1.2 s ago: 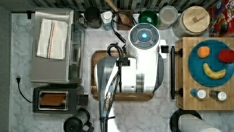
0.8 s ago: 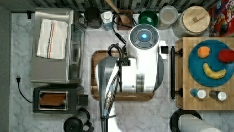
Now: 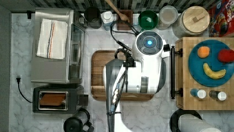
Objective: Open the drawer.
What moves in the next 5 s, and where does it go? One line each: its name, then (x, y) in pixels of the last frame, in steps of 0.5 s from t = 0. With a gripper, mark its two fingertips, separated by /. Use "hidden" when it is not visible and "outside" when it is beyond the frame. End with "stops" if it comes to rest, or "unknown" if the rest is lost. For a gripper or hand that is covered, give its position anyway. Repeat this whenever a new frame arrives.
gripper: (149, 66)/(133, 57) (160, 71)/(143, 68) (175, 70)/(158, 70) (179, 61)/(162, 63) (182, 56)/(165, 60) (185, 60)/(168, 63) (183, 68)/(167, 71) (177, 73)/(162, 74) (177, 75)/(162, 74) (178, 70)/(162, 69) (176, 70)/(161, 68)

